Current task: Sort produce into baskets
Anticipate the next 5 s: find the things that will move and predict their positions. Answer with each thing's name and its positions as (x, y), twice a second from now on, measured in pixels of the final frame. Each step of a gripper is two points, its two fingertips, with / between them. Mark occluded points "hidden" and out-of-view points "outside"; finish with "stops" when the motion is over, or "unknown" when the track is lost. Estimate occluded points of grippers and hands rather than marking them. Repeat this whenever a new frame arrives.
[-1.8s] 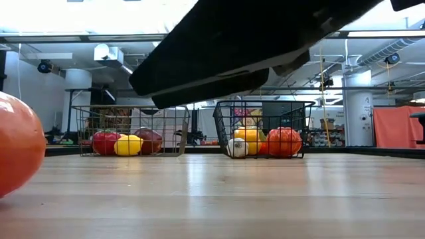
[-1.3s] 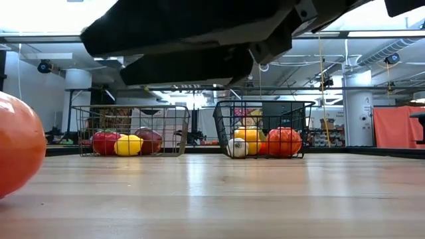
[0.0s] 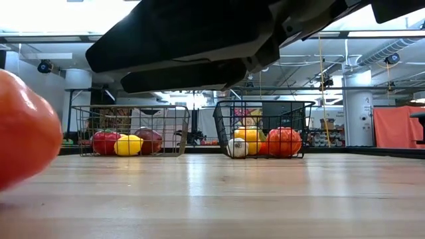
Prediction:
red-orange mango: (5, 129) (16, 105) (60, 40) (117, 24) (147, 47) (167, 70) (171, 85) (165, 124) (162, 139) stops
robot's left gripper: outside (17, 140)/outside (52, 60)/(35, 51) (125, 34)/(138, 38) (141, 50)/(157, 56) (165, 76)/(175, 77) (164, 93)/(176, 91) (167, 104)/(177, 105) (169, 93)/(179, 93) (177, 37)/(182, 19) (169, 38)/(171, 24)
robot's right gripper: (111, 66)/(133, 84) (124, 88)/(141, 98) (209, 84)/(208, 84) (238, 84)/(233, 77) (258, 68)/(253, 72) (267, 55)/(258, 64) (273, 54)/(262, 64) (274, 58)/(264, 67) (271, 53)/(261, 63) (255, 16)/(246, 29) outside/(228, 7)

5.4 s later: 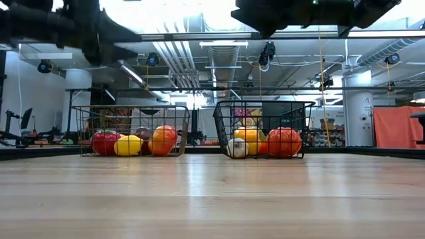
robot's left gripper: (139, 50)/(142, 35) (127, 48)/(123, 31) (115, 42)/(109, 25) (116, 61)/(110, 45) (116, 74)/(113, 63) (117, 77)/(114, 67) stops
robot's right gripper: (234, 6)/(231, 14) (268, 13)/(263, 21) (307, 11)/(301, 21) (322, 24)/(314, 34) (326, 45)/(316, 52) (325, 45)/(317, 60) (331, 56)/(321, 65) (342, 65)/(331, 72) (335, 70)/(326, 76) (333, 63)/(326, 72) (334, 58)/(327, 67)

